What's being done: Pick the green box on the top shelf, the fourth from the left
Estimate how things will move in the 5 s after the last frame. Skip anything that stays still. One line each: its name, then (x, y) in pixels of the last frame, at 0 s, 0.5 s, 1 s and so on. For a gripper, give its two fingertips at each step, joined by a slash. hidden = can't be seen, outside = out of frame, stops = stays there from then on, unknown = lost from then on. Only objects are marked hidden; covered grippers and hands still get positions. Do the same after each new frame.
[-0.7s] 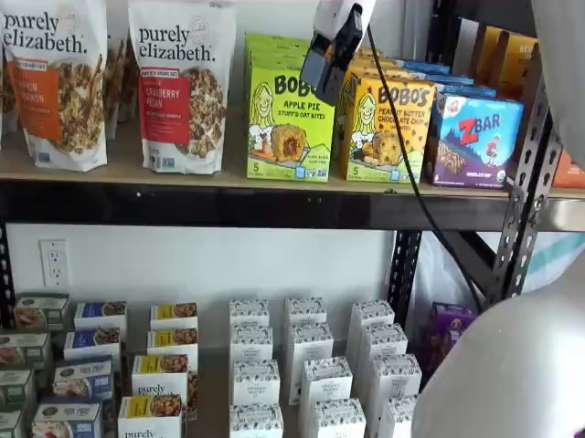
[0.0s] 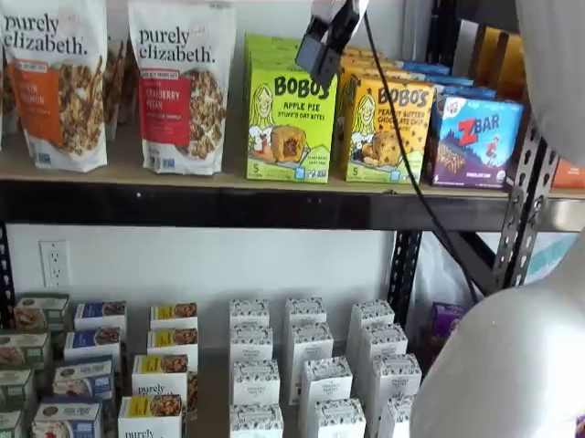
robot gripper: (321, 84)/(303, 66) (310, 81)/(298, 55) (306, 79)/(296, 51) (307, 80)/(298, 53) (309, 85)/(299, 57) (311, 89)/(301, 62) (311, 94)/(301, 66) (308, 98)/(300, 70) (306, 102)/(299, 74) (304, 104)/(300, 81) (303, 102)/(302, 85)

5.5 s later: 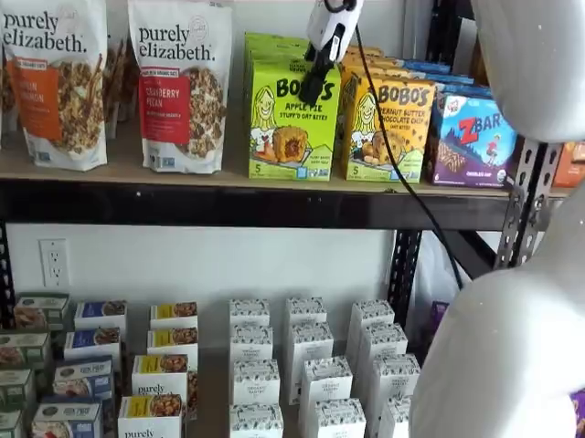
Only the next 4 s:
green Bobo's apple pie box: (293, 120) (296, 119) (298, 118) (302, 118) (307, 119) (312, 120) (323, 126) (335, 133) (343, 138)
robot gripper: (307, 102)/(304, 85) (308, 99)/(306, 82) (309, 95)/(307, 79) (313, 94)/(310, 77) (318, 93)/(314, 76) (323, 92)/(318, 75) (335, 98)/(330, 80) (349, 105)/(343, 86) (357, 109)/(351, 90)

